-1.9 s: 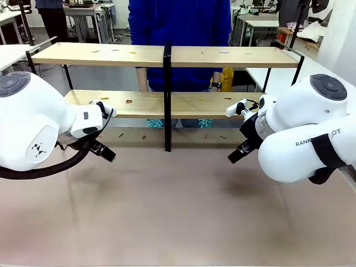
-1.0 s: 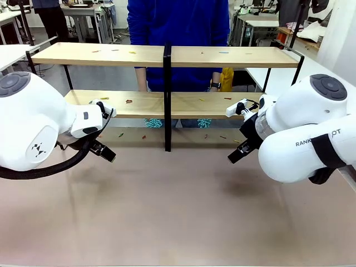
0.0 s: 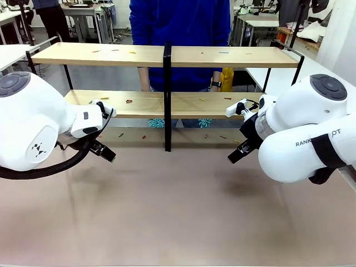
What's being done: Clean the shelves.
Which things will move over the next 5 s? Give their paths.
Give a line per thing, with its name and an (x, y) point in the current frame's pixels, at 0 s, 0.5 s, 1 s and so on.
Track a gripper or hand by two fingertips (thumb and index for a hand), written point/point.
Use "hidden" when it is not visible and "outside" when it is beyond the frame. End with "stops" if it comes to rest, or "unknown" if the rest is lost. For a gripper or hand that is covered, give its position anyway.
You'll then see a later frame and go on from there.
turquoise microfiber duster: (207, 115) (200, 99) (193, 84) (186, 68) hidden hidden (210, 1) (228, 3) (229, 8) (230, 12) (230, 15)
hand on the right: (208, 102)/(211, 109) (205, 84)/(207, 92) (202, 67)/(203, 75) (199, 49)/(199, 57) outside outside (212, 0)/(219, 0) (214, 9)/(224, 7) (215, 14)/(224, 11) (215, 18)/(224, 15) (216, 20)/(225, 18)
robot's left gripper: (114, 160)/(95, 148) (83, 118)/(61, 104) (53, 91)/(27, 76) (70, 75)/(36, 75) (68, 36)/(31, 36) (80, 54)/(45, 47) (82, 55)/(48, 49) stops
robot's right gripper: (247, 147)/(229, 160) (270, 110)/(245, 120) (298, 83)/(267, 95) (296, 76)/(258, 75) (296, 72)/(257, 70) (296, 77)/(258, 74) (295, 76)/(257, 73) (287, 70)/(246, 63) (290, 53)/(245, 47) (294, 49)/(248, 44) (305, 39)/(260, 42)

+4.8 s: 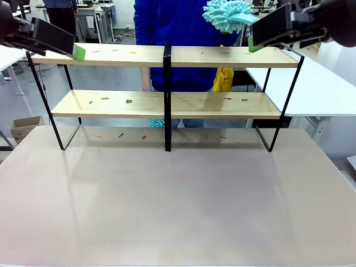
turquoise microfiber duster: (231, 15) (229, 14) (228, 13) (227, 13) (228, 13) (229, 13) (231, 13) (231, 13) (228, 10) (247, 23) (281, 46)
turquoise microfiber duster: (155, 116) (155, 116) (155, 116) (155, 116) (155, 116) (155, 116) (155, 116) (155, 116) (156, 116) (160, 118) (167, 122)
hand on the left: (152, 103)/(149, 110) (152, 103)/(149, 110) (152, 103)/(149, 110) (152, 103)/(149, 110) (152, 103)/(149, 110) (152, 103)/(149, 110) (152, 103)/(149, 110) (152, 103)/(149, 110) (154, 103)/(151, 110) (155, 109)/(151, 115) (158, 118)/(152, 123)
hand on the right: (216, 20)/(225, 18) (215, 20)/(224, 17) (215, 19)/(224, 17) (215, 19)/(224, 17) (215, 19)/(224, 17) (216, 19)/(225, 16) (216, 19)/(225, 16) (215, 17)/(224, 16) (207, 10)/(218, 10) (205, 37)/(215, 39) (206, 85)/(212, 89)
robot's right gripper: (299, 43)/(253, 44) (307, 38)/(262, 42) (304, 40)/(263, 38) (317, 24)/outside (287, 34)/outside (253, 32)/outside (241, 24)/outside (237, 12)/(237, 10) (235, 17)/(234, 12) (238, 12)/(237, 7) (335, 44)/(335, 38)

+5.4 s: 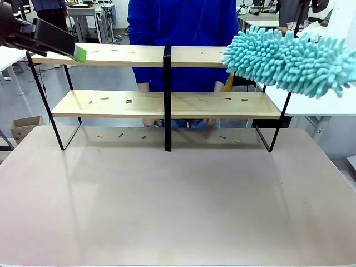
turquoise microfiber duster: (309, 65) (298, 102) (325, 162) (344, 120) (352, 57) (351, 59) (349, 65) (344, 83) (337, 102) (343, 102) (347, 100)
turquoise microfiber duster: (171, 125) (170, 125) (173, 108) (205, 95) (188, 97) (188, 87) (194, 80) (226, 82) (244, 86) (256, 88) (258, 88)
red paper scrap: (228, 98) hidden (228, 98) (228, 98) (228, 98) (228, 98) (230, 99) (244, 100) hidden hidden (274, 139)
green paper scrap: (244, 100) hidden (244, 100) (244, 100) (244, 100) (244, 100) (244, 100) (245, 100) hidden hidden (266, 137)
hand on the left: (160, 125)/(152, 129) (155, 126)/(149, 130) (165, 97)/(161, 103) (187, 87)/(179, 94) (177, 81)/(174, 88) (186, 65)/(182, 72) (198, 53)/(194, 59) (221, 55)/(218, 61) (237, 63)/(234, 71) (247, 68)/(243, 76) (243, 67)/(240, 75)
hand on the right: (207, 125)/(211, 129) (208, 125)/(212, 130) (195, 99)/(199, 107) (213, 80)/(215, 87) (216, 100)/(219, 107) (215, 99)/(217, 106) (215, 98)/(217, 106) (220, 98)/(223, 106) (221, 100)/(223, 107) stops
robot's right gripper: outside outside/(355, 114) outside outside outside outside outside outside outside outside outside

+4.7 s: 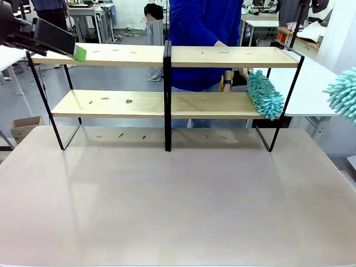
turquoise microfiber duster: (347, 100) (347, 100) (332, 97) (310, 81) (288, 65) (263, 40) (252, 37) (236, 48) (257, 44) (257, 37) (256, 29)
turquoise microfiber duster: (261, 89) (256, 87) (248, 80) (214, 95) (180, 111) hidden hidden (165, 116) (180, 105) (196, 111) (212, 118)
small orange paper scrap: (202, 53) (202, 53) (202, 53) (202, 53) (202, 53) (202, 53) (202, 53) hidden hidden hidden (271, 52)
blue paper scrap: (224, 52) (224, 52) (224, 52) hidden hidden (224, 52) hidden hidden hidden hidden (285, 55)
tan paper scrap: (249, 54) (249, 54) (249, 54) hidden hidden hidden hidden hidden hidden hidden (274, 49)
hand on the left: (250, 69)/(246, 78) (239, 66)/(235, 73) (220, 51)/(216, 59) (197, 77)/(192, 83) (173, 103)/(169, 107) (158, 122)/(154, 126) (158, 123)/(155, 127) (162, 105)/(158, 111) (179, 83)/(174, 91) (201, 86)/(195, 92) (222, 88)/(215, 93)
hand on the right: (221, 101)/(224, 108) (222, 102)/(225, 110) (222, 102)/(225, 110) (219, 110)/(222, 115) (215, 118)/(219, 120) (218, 123)/(222, 126) (222, 123)/(225, 127) (218, 108)/(221, 114) (214, 98)/(216, 106) (221, 98)/(223, 106) (228, 98)/(230, 106)
robot's right gripper: outside outside outside outside outside (286, 58)/(283, 56) (279, 54)/(275, 52) (248, 65)/(244, 64) (278, 57)/(274, 55) (280, 52)/(275, 50) (273, 46)/(269, 44)

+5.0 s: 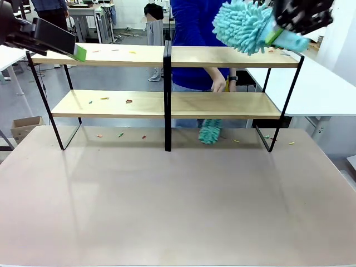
turquoise microfiber duster: (256, 29) hidden hidden hidden hidden hidden (307, 21) (311, 26) (315, 32) (329, 21) (345, 6)
turquoise microfiber duster: (212, 118) (228, 118) (243, 117) (252, 116) (234, 112) (217, 107) (202, 104) hidden hidden hidden (159, 118)
small orange paper scrap: (271, 52) (271, 52) (271, 52) (271, 52) (271, 52) (271, 52) (272, 52) (276, 52) (281, 52) stops
blue paper scrap: (285, 55) (285, 55) (285, 55) (285, 55) (285, 55) (285, 55) (285, 55) hidden hidden hidden (281, 147)
hand on the left: (222, 88)/(215, 93) (229, 88)/(222, 93) (235, 89)/(229, 93) (237, 89)/(230, 92) (218, 89)/(211, 92) (199, 88)/(193, 92) (181, 91)/(175, 95) (169, 106)/(164, 110) (157, 122)/(152, 125) (155, 116)/(151, 121) (156, 106)/(153, 112)
hand on the right: (228, 98)/(230, 106) (228, 98)/(230, 105) (228, 97)/(230, 104) (227, 97)/(230, 104) (227, 98)/(230, 106) (227, 100)/(229, 108) (227, 103)/(229, 111) (225, 113)/(228, 118) (223, 122)/(226, 126) (223, 117)/(226, 122) (224, 109)/(226, 115)
robot's right gripper: (273, 46)/(269, 44) outside outside outside outside (352, 37)/(350, 34) (327, 54)/(324, 52) (304, 68)/(300, 67) (328, 55)/(323, 54) (317, 59)/(312, 57) outside

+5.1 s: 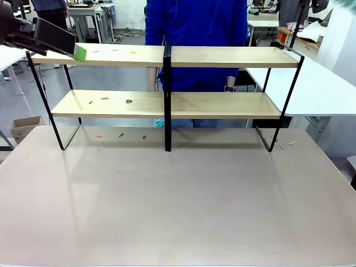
turquoise microfiber duster: (348, 3) hidden hidden hidden (313, 26) (301, 26) (289, 42) (294, 46) (299, 43) hidden hidden
turquoise microfiber duster: (159, 118) (153, 87) (144, 69) (103, 82) (73, 84) (86, 77) (137, 83) hidden hidden hidden (152, 113)
small orange paper scrap: (281, 52) (281, 52) (281, 52) (281, 52) (281, 52) (281, 52) hidden hidden (280, 132) stops
red paper scrap: (129, 101) (129, 101) (127, 102) (85, 110) (62, 142) (58, 150) stops
yellow paper scrap: (105, 98) (105, 98) (105, 98) hidden (71, 132) stops
teal paper scrap: (91, 102) (91, 102) (91, 102) (86, 107) (67, 132) (63, 137) stops
hand on the left: (156, 104)/(153, 110) (147, 68)/(142, 74) (141, 43)/(133, 48) (125, 51)/(117, 56) (111, 60)/(104, 67) (120, 62)/(115, 69) (146, 75)/(138, 80) (156, 95)/(148, 97) (156, 114)/(151, 118) (153, 113)/(149, 118) (148, 97)/(143, 103)
hand on the right: (224, 107)/(226, 114) (217, 102)/(219, 110) (207, 98)/(210, 106) (198, 97)/(201, 106) (197, 98)/(199, 106) (200, 97)/(202, 106) (207, 96)/(209, 104) (213, 99)/(215, 107) (217, 104)/(219, 112) (218, 108)/(221, 116) (218, 110)/(220, 118)
robot's right gripper: outside outside outside outside outside (334, 43)/(331, 42) (308, 56)/(303, 56) (335, 58)/(330, 57) (327, 54)/(322, 54) (348, 31)/(345, 29) outside

